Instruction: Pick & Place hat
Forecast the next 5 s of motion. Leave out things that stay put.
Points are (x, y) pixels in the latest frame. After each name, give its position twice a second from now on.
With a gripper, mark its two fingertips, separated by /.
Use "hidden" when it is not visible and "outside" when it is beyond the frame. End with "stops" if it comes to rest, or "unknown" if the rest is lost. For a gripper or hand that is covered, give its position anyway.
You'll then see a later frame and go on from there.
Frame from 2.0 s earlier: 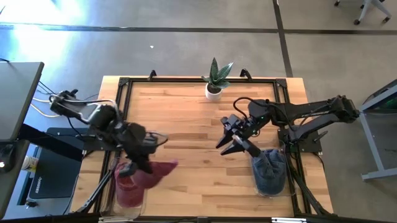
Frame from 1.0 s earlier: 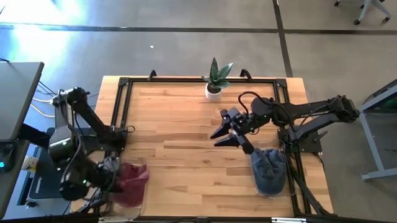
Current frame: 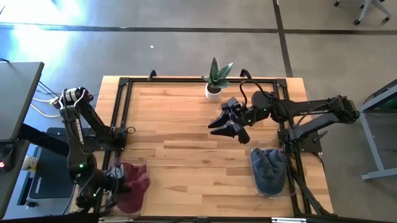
robot's left gripper: (131, 191)/(131, 191) (127, 176)/(128, 180) (140, 185)/(140, 186) (159, 187)/(159, 187) (150, 177)/(150, 177) (140, 171)/(140, 171) (152, 175)/(152, 175) (140, 173)/(140, 173) (140, 174)/(140, 174) (109, 182)/(109, 182) (112, 178)/(112, 178)
robot's right gripper: (212, 134)/(209, 128) (212, 133)/(209, 128) (214, 136)/(211, 131) (221, 136)/(217, 131) (224, 138)/(219, 133) (221, 135)/(217, 130) (219, 133)/(215, 129) (220, 136)/(216, 132) stops

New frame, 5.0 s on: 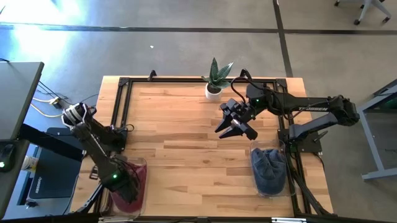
robot's left gripper: (112, 178)/(112, 178) (125, 166)/(125, 166) (115, 168)/(115, 168) (119, 172)/(119, 172) (118, 170)/(118, 170) (160, 150)/(160, 150) (193, 142)/(193, 142) (199, 127)/(199, 127) (177, 121)/(177, 121) (159, 120)/(159, 120) (149, 117)/(149, 117)
robot's right gripper: (220, 137)/(216, 132) (219, 135)/(215, 131) (217, 134)/(214, 129) (217, 134)/(214, 129) (218, 132)/(215, 127) (240, 125)/(237, 119) (256, 125)/(255, 123) (253, 124)/(253, 124) (258, 125)/(258, 125) (254, 123)/(254, 123) (250, 131)/(250, 131)

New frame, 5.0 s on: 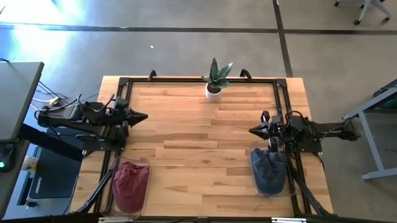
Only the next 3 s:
robot's left gripper: (149, 117)/(149, 117) (143, 114)/(143, 114) (145, 119)/(145, 119) (156, 134)/(156, 134) (157, 139)/(157, 139) stops

